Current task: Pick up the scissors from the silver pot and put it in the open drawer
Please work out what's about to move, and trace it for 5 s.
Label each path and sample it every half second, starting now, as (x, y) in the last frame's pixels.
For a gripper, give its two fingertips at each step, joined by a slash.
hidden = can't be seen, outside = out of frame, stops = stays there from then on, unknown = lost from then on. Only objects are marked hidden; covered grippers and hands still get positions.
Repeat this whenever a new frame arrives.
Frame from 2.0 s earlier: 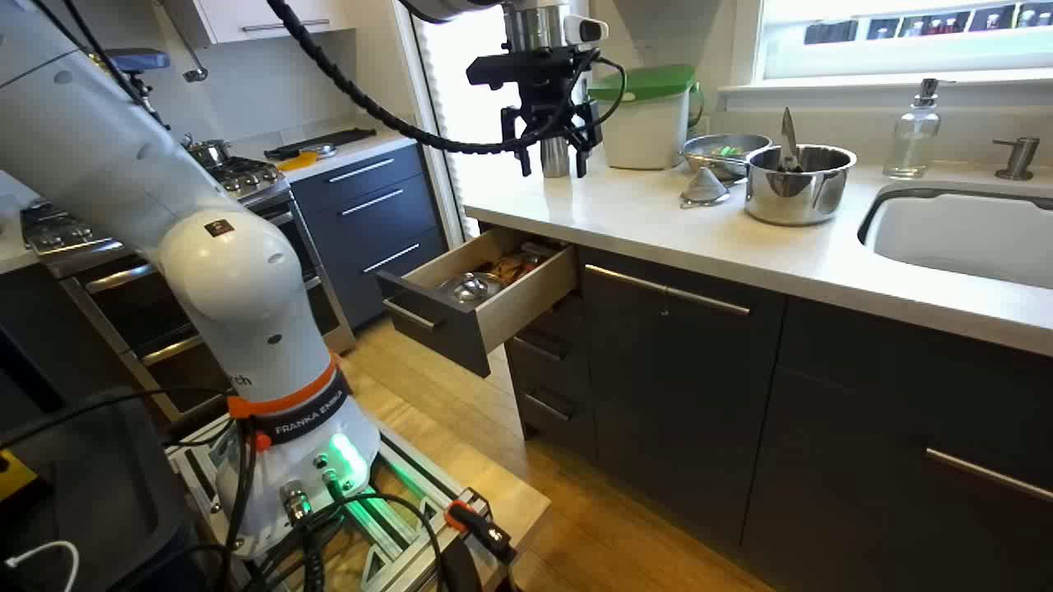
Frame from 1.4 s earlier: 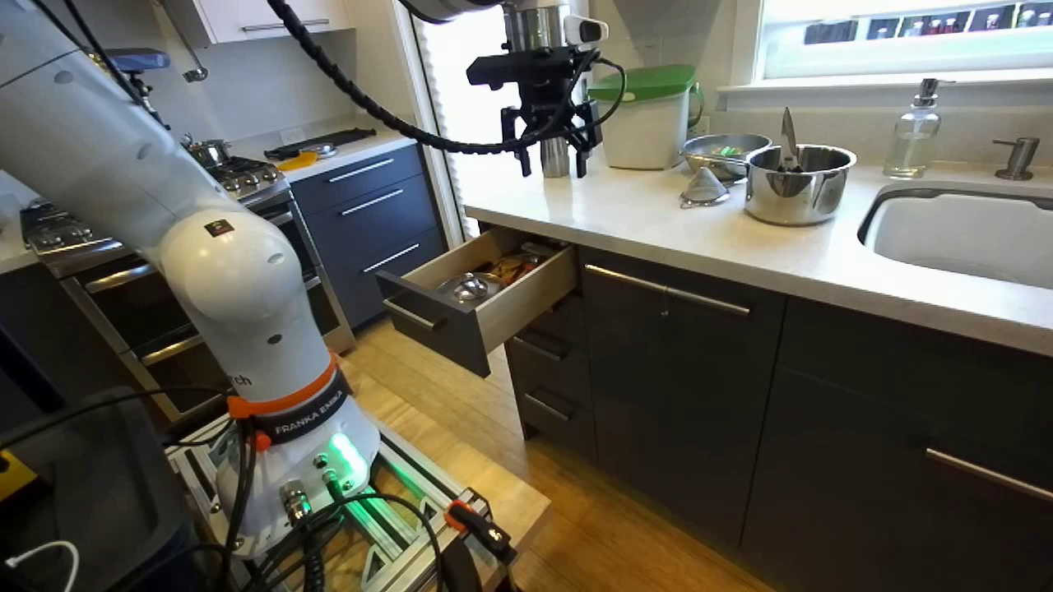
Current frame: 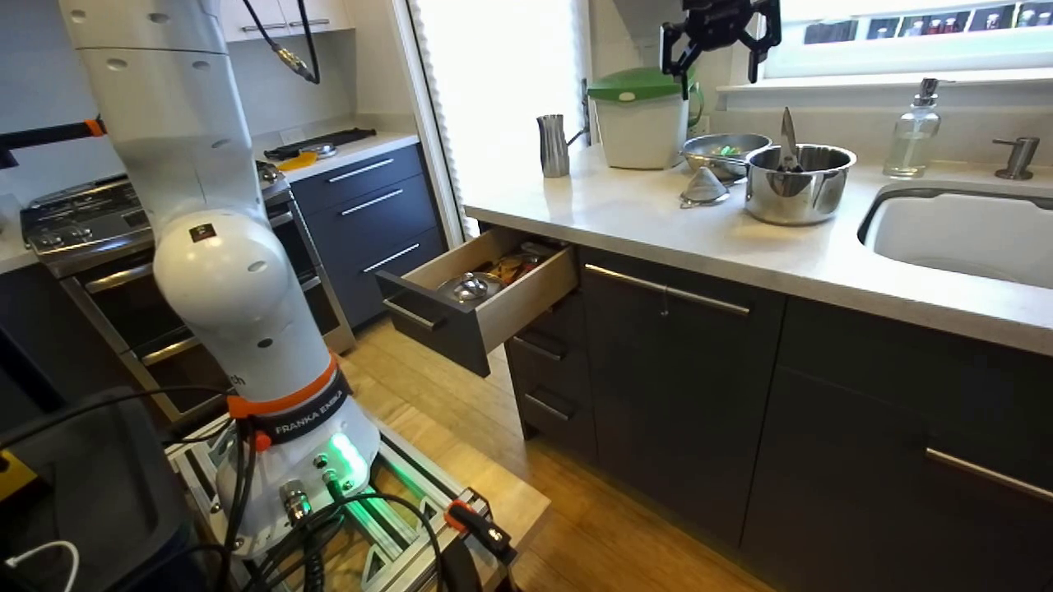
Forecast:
scissors with red and black handles: (790, 168) (790, 168) (790, 168) (790, 168) (790, 168) (790, 168) (790, 168) (790, 168) (790, 168) (790, 168) (777, 125)
gripper: (752, 83)/(689, 99) (773, 63)/(712, 88) (800, 45)/(749, 81) (819, 82)/(776, 115) (814, 79)/(772, 112) (799, 88)/(760, 119) (797, 87)/(758, 118) (792, 101)/(758, 130) (797, 120)/(779, 138) (791, 130)/(789, 132) (782, 84)/(780, 86)

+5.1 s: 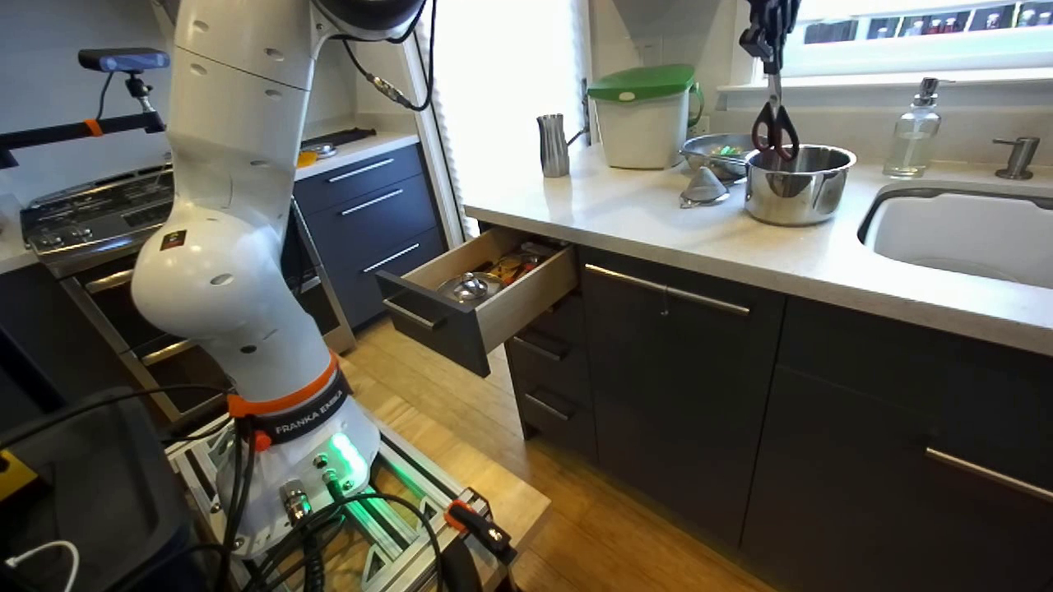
scissors with red and black handles: (775, 118) (697, 138) (619, 158) (566, 172) (542, 184) (504, 205) (479, 221) (467, 234) (450, 248) (458, 256) (467, 269)
gripper: (776, 73)/(775, 75) (715, 22)/(714, 24) (623, 85)/(621, 86) (576, 109)/(574, 110) (558, 127)/(555, 127) (511, 161)/(509, 162) (494, 178)/(492, 178) (475, 196)/(473, 196) (465, 209)/(463, 209) (473, 214)/(471, 213) (484, 229)/(482, 229)

